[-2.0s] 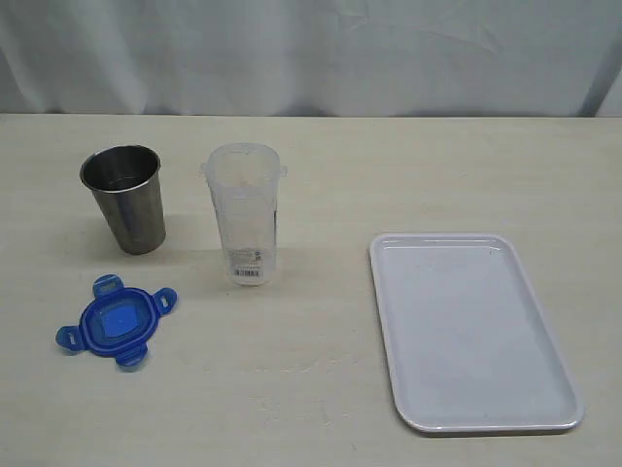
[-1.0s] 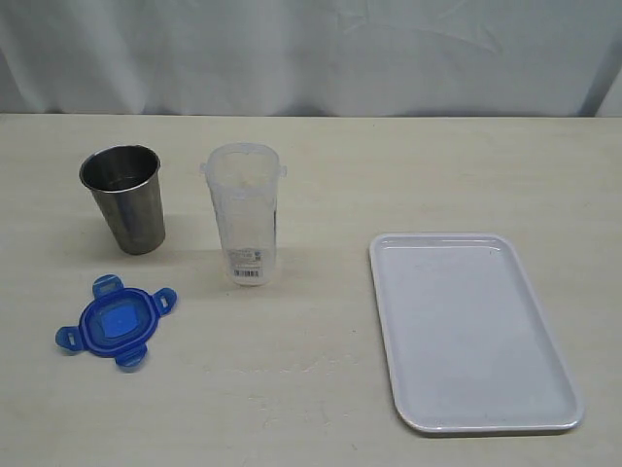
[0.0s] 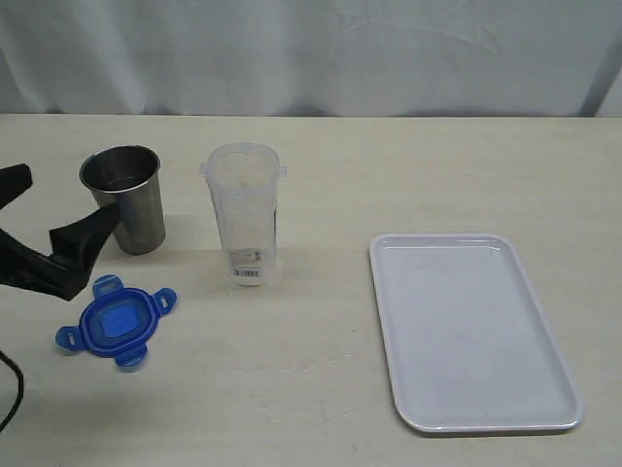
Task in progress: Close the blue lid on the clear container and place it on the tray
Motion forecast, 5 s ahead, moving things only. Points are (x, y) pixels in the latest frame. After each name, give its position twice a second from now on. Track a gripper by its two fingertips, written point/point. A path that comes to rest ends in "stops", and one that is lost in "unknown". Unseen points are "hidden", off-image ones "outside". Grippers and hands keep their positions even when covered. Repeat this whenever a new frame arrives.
stainless steel cup: (125, 197) (126, 197) (128, 195) (131, 192) (131, 192) (131, 192) (136, 193) (151, 197) (144, 173) (117, 103) (150, 118)
black robot gripper: (117, 209)/(28, 174) (153, 224)/(80, 197) (163, 218)/(96, 194) (169, 204)/(105, 182) (176, 205)/(113, 183) (175, 203)/(120, 185) (175, 203)/(126, 186) (188, 209)/(138, 186) (184, 183)/(131, 163) (163, 118)/(101, 97) (193, 137)/(129, 110)

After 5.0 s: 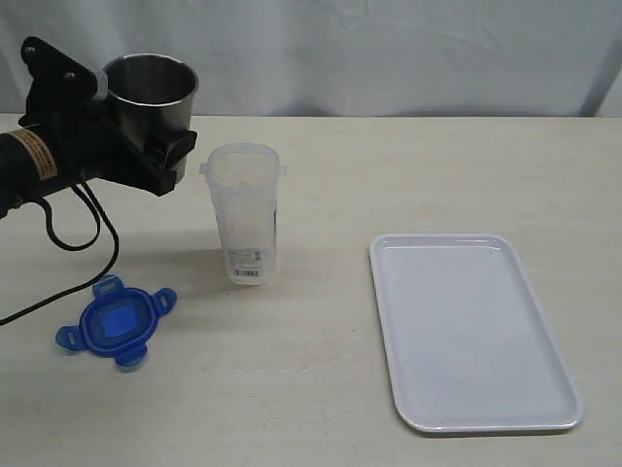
stainless steel cup: (150, 118) (149, 124) (160, 129) (166, 129) (169, 128) (171, 125) (172, 124) (173, 123) stops
black robot gripper: (193, 137)/(129, 110) (189, 149)/(134, 112) (199, 157)/(149, 113) (201, 162)/(156, 110) (201, 162)/(160, 105) (200, 159)/(162, 100) (199, 158)/(164, 96) (198, 159)/(165, 94) (198, 158)/(166, 92) stops

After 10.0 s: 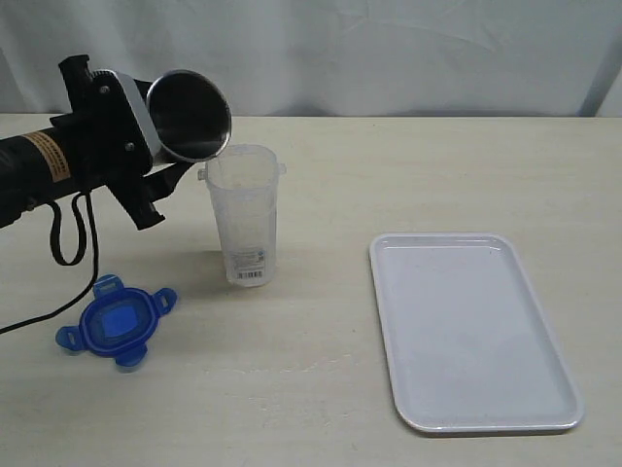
stainless steel cup: (174, 125) (165, 118) (141, 96) (115, 127) (125, 153) (131, 173) stops
black robot gripper: (195, 161)/(167, 92) (203, 149)/(155, 101) (188, 113)/(121, 91) (155, 133)/(99, 119) (165, 158)/(114, 145) (172, 177)/(120, 165) (180, 174)/(118, 160) (185, 173)/(118, 157) (187, 176)/(120, 157) (188, 180)/(120, 159) (161, 207)/(93, 186)

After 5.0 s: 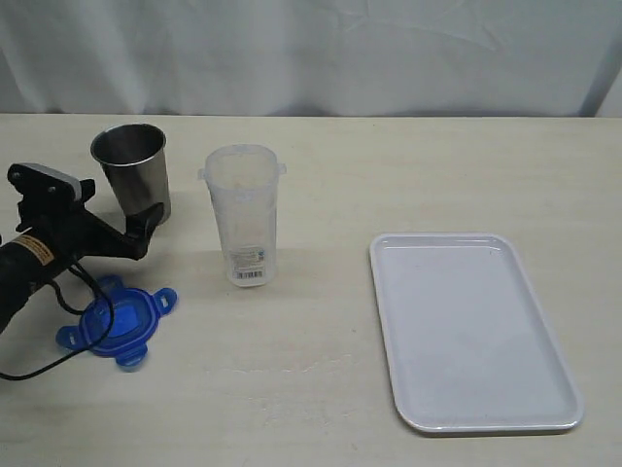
black robot gripper: (161, 207)/(93, 186) (146, 229)/(72, 206) (171, 295)/(112, 232) (95, 281)/(81, 260) (59, 261)/(53, 251) (72, 271)/(70, 260) (75, 305)/(74, 281) (86, 288)/(76, 261) outside (18, 341)/(34, 279) (46, 325)/(50, 273)

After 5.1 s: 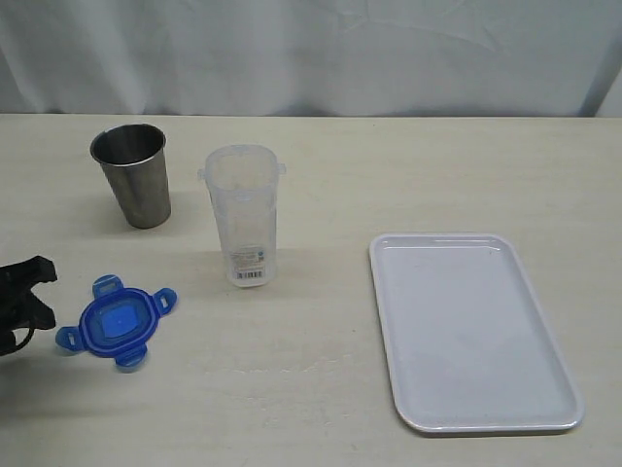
blue lid with four tabs: (118, 321) (118, 321) (121, 319) (137, 312) (126, 281) (127, 180) (156, 94) (188, 53) (212, 57) (237, 62) (252, 65)
black robot gripper: (53, 321)/(54, 271) (74, 335)/(75, 284) (90, 326)/(89, 278) (105, 323)/(103, 274) (94, 275)/(92, 240) (90, 166)/(89, 148) (111, 82)/(109, 69) (137, 38)/(135, 25) (168, 40)/(166, 26) (199, 41)/(196, 27) (218, 42)/(214, 28)

